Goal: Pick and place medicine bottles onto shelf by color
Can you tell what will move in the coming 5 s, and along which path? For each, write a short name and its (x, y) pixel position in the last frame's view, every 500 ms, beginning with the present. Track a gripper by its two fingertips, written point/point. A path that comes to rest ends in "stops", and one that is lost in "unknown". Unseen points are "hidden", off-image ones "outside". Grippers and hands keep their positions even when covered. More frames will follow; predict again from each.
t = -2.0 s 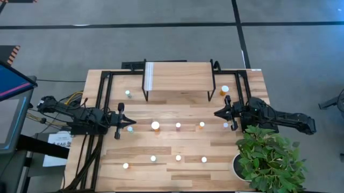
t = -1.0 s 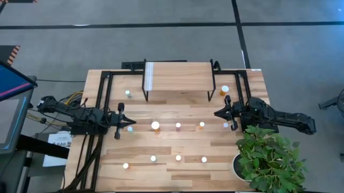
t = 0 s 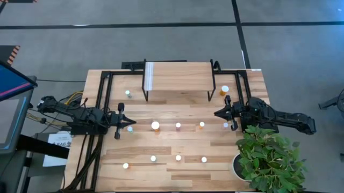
robot's right gripper: (214, 115)/(214, 113) (214, 115)/(214, 113) (214, 115)/(214, 113) (214, 115)/(214, 113) (214, 115)/(214, 113) (214, 115)/(214, 113) (214, 115)/(214, 113) (214, 115)/(214, 113) (219, 110)/(218, 108) (225, 107)/(225, 105) (226, 107)/(226, 105)

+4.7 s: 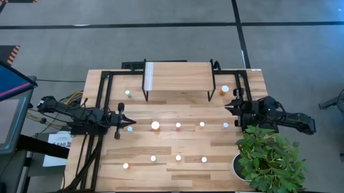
robot's right gripper: (225, 108)/(224, 105) (225, 105)/(225, 103) (223, 100)/(223, 98) (217, 91)/(218, 89) (225, 86)/(226, 85) (225, 88)/(231, 86) (223, 90)/(230, 87) (221, 89)/(227, 87) (223, 86)/(230, 84) (222, 84)/(229, 83) (220, 87)/(227, 84)

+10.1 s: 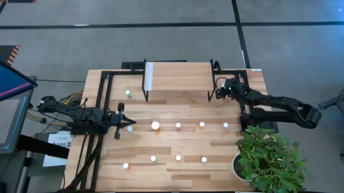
large orange pill bottle with white cap: (223, 87) (223, 78) (225, 65) (217, 65) (210, 65) (203, 65) (201, 67) stops
robot's right gripper: (220, 87)/(227, 85) (221, 77)/(227, 75) (219, 65)/(226, 63) (205, 62)/(211, 59) (198, 66)/(204, 63) (198, 67)/(204, 64) (197, 69)/(203, 66) (197, 70)/(203, 66) (194, 70)/(203, 64) (203, 62)/(212, 56) (206, 97)/(212, 88)

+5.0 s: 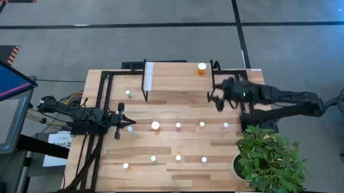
robot's left gripper: (136, 123)/(136, 123) (136, 123)/(136, 123) (136, 123)/(136, 123) (136, 121)/(136, 121) (132, 103)/(132, 103) (125, 93)/(125, 93) (125, 93)/(125, 93) (124, 94)/(124, 94) (124, 95)/(124, 95) (123, 91)/(128, 93) (126, 92)/(131, 94)
robot's right gripper: (206, 97)/(212, 88) (204, 121)/(205, 109) (204, 122)/(205, 110) (203, 115)/(206, 104) (200, 118)/(203, 107) (199, 117)/(203, 105) (199, 112)/(203, 101) stops

